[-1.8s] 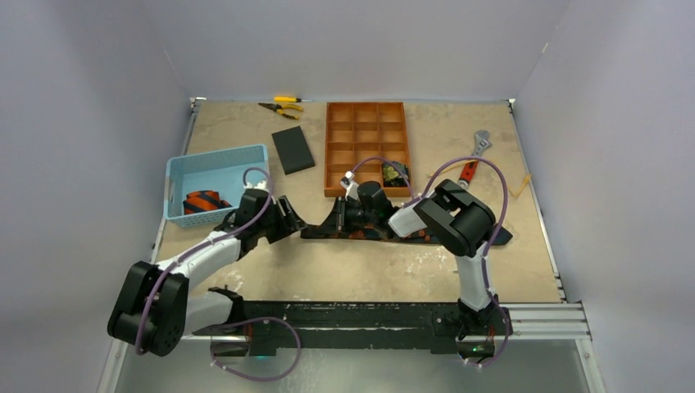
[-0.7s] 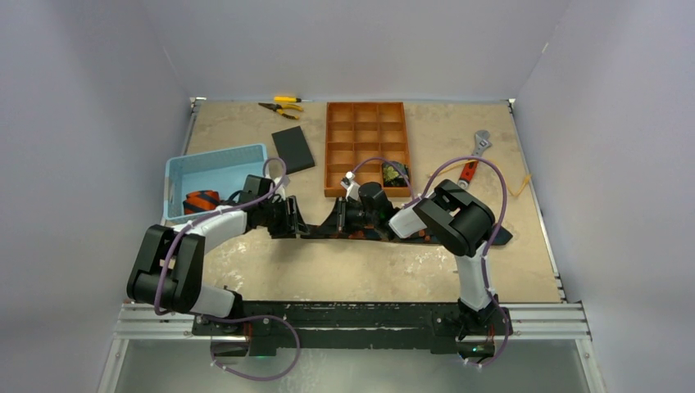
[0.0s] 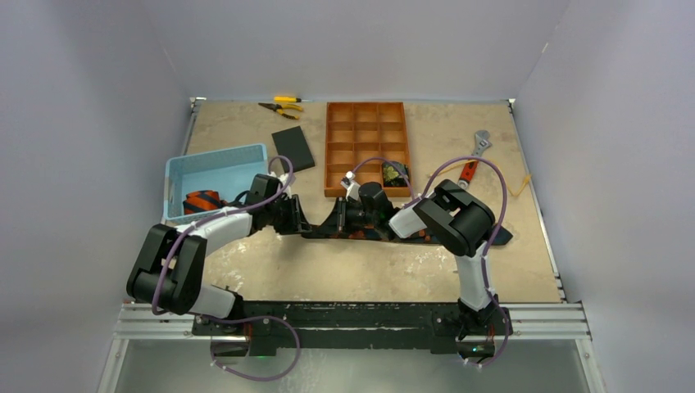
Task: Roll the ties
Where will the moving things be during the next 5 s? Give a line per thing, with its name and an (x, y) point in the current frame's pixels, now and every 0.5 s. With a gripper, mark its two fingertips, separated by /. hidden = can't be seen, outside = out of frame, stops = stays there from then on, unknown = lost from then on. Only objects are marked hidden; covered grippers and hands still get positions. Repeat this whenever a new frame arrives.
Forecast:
robot's left gripper: (306, 230)/(311, 229) (306, 230)/(307, 230) (293, 223)/(295, 223) (294, 222)/(296, 222) (307, 219)/(309, 219) (314, 220)/(316, 220) (315, 219)/(317, 220) (319, 219)/(321, 219) (331, 219)/(333, 219) (332, 216)/(334, 216) (326, 212)/(328, 213)
robot's right gripper: (318, 230)/(319, 230) (317, 222)/(327, 223) (340, 220)/(348, 220) (351, 224)/(358, 224) (357, 230)/(363, 230) (357, 229)/(362, 229) (378, 215)/(383, 216) (392, 224)/(396, 225) (389, 220)/(393, 222) (392, 219)/(399, 222) (409, 218)/(415, 221)

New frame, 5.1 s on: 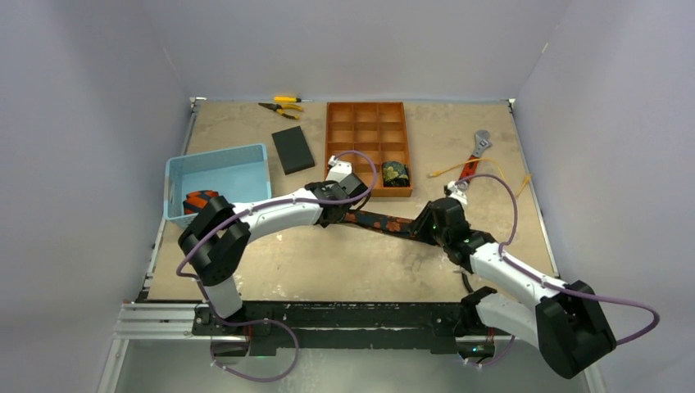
dark tie with orange flowers: (410, 228) (412, 220) (415, 209) stops
robot's right gripper: (409, 226)/(415, 229) (405, 227)/(411, 231) (422, 213)/(428, 217) (445, 197)/(455, 205) (448, 199)/(455, 207) (446, 191)/(452, 199) (450, 191)/(450, 191) (454, 200)/(454, 200) (459, 212)/(459, 212) (460, 199)/(467, 209) (419, 197)/(425, 200)

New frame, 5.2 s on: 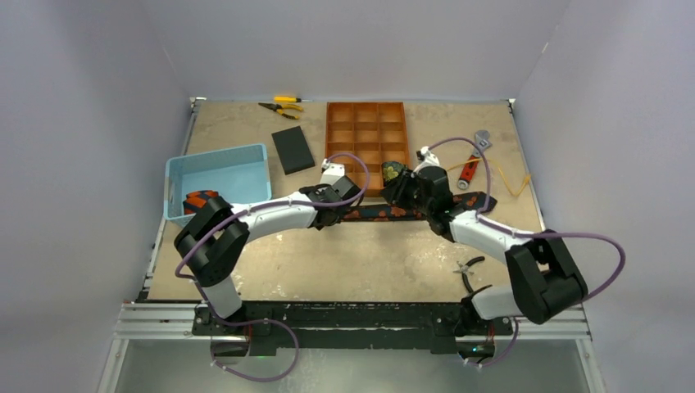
robot's left gripper: (321, 214)/(323, 214) (319, 205)/(322, 205) (320, 203)/(322, 204) (324, 204)/(336, 206) (334, 205)/(349, 207) (335, 197)/(353, 198) (300, 186)/(318, 183) (301, 193)/(318, 189) (311, 201)/(326, 198) (316, 200)/(330, 197) (321, 201)/(331, 199)
robot's right gripper: (382, 191)/(388, 193) (367, 201)/(369, 202) (364, 201)/(366, 201) (364, 200)/(367, 201) (367, 201)/(373, 202) (369, 205)/(376, 206) (338, 196)/(346, 197) (335, 204)/(342, 205) (343, 204)/(348, 205) stops

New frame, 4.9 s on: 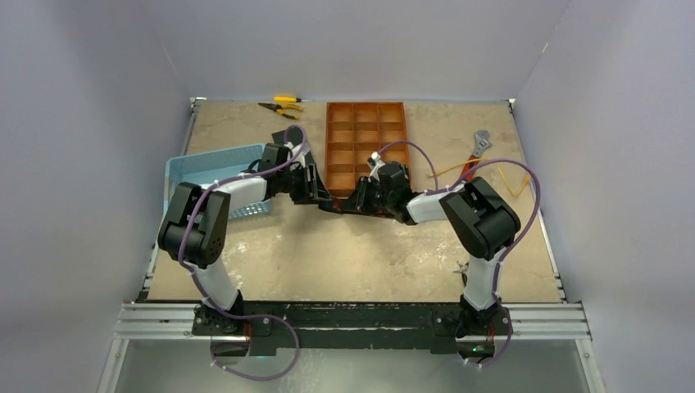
robot's left gripper: (321, 201)/(331, 198) (325, 203)/(329, 202) (316, 204)/(319, 204) (305, 199)/(308, 199) (308, 195)/(310, 196) (310, 197)/(313, 198) (320, 200)/(323, 201) (329, 202)/(342, 205) (329, 193)/(347, 196) (299, 186)/(316, 183) (302, 189)/(316, 186)
robot's right gripper: (341, 207)/(344, 207) (341, 208)/(343, 209) (341, 200)/(348, 201) (367, 198)/(372, 199) (378, 204)/(382, 206) (379, 209)/(384, 211) (381, 213)/(387, 215) (381, 211)/(388, 214) (375, 209)/(385, 212) (343, 200)/(350, 201) (333, 199)/(338, 200)

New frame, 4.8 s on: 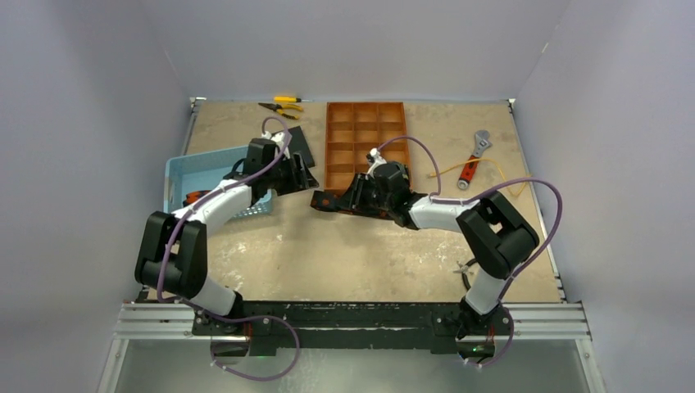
robot's left gripper: (302, 188)/(317, 184) (304, 196)/(319, 192) (308, 200)/(322, 196) (315, 204)/(327, 201) (322, 203)/(325, 203) (309, 204)/(324, 202) (308, 201)/(322, 200) (309, 197)/(323, 195) (318, 202)/(331, 200) (324, 202)/(327, 202) (325, 203)/(327, 203)

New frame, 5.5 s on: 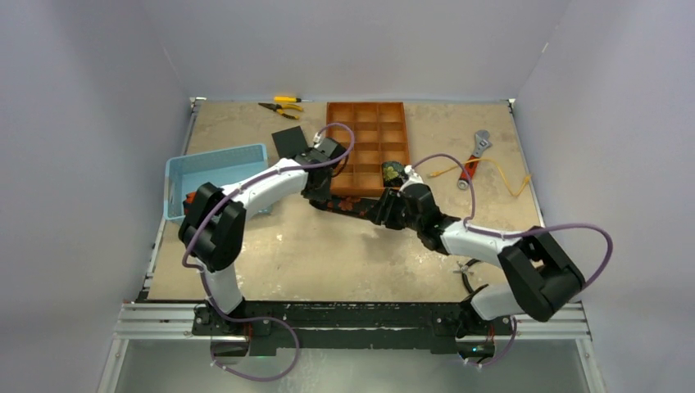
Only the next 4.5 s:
robot's left gripper: (314, 198)/(318, 199) (320, 203)/(323, 204) (334, 206)/(339, 208) (347, 204)/(363, 209) (339, 194)/(357, 197) (303, 191)/(323, 190) (311, 200)/(330, 199) (324, 204)/(340, 204) (329, 203)/(344, 202) (339, 203)/(341, 203)
robot's right gripper: (366, 214)/(376, 216) (379, 219)/(389, 221) (384, 225)/(394, 227) (384, 226)/(395, 228) (373, 222)/(384, 223) (349, 204)/(358, 205) stops

